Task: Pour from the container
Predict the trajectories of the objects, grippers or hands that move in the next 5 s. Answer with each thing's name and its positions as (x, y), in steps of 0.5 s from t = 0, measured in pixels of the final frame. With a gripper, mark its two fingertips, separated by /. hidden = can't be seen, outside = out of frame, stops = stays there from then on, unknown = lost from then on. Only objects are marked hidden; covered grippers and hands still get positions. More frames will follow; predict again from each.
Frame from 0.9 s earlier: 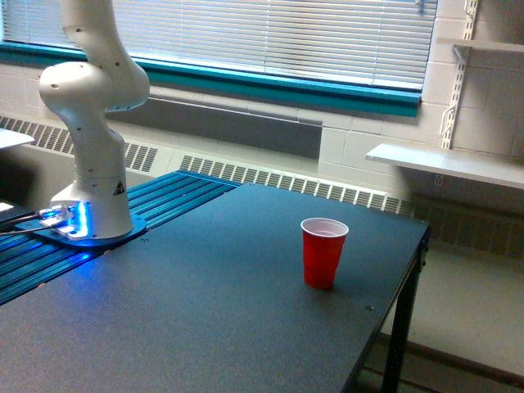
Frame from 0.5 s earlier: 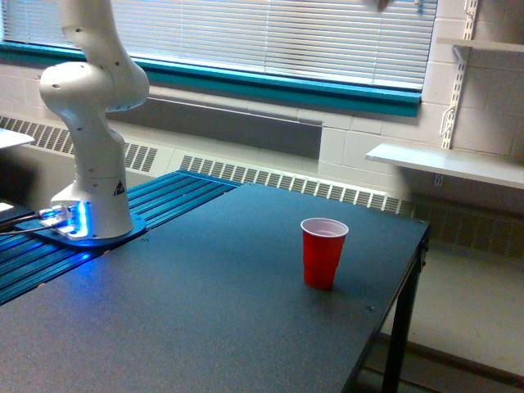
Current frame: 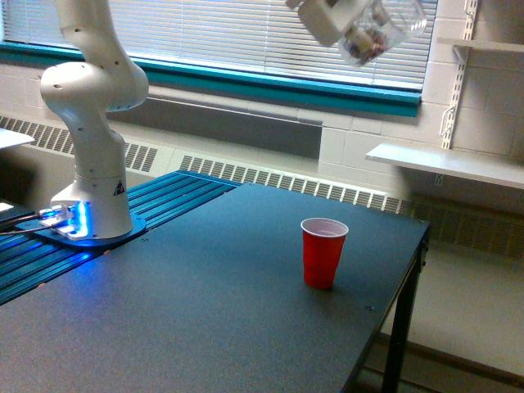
clear plastic cup: (382, 29) (373, 50) (355, 86) (342, 110) (330, 132) (324, 145) (321, 153) (320, 160) (318, 167) (322, 166) (327, 164)
wrapped candies: (365, 44) (355, 64) (342, 93) (333, 112) (325, 133) (319, 145) (317, 154) (316, 168) (316, 182) (323, 201) (330, 183)
gripper: (376, 39)/(378, 37) (365, 63)/(367, 59) (347, 97)/(349, 93) (335, 117)/(337, 113) (325, 133)/(327, 130) (318, 146)/(320, 143) (317, 153)/(319, 150) (314, 161)/(316, 158) (315, 163)/(317, 160) (318, 163)/(320, 160) (323, 160)/(325, 157)

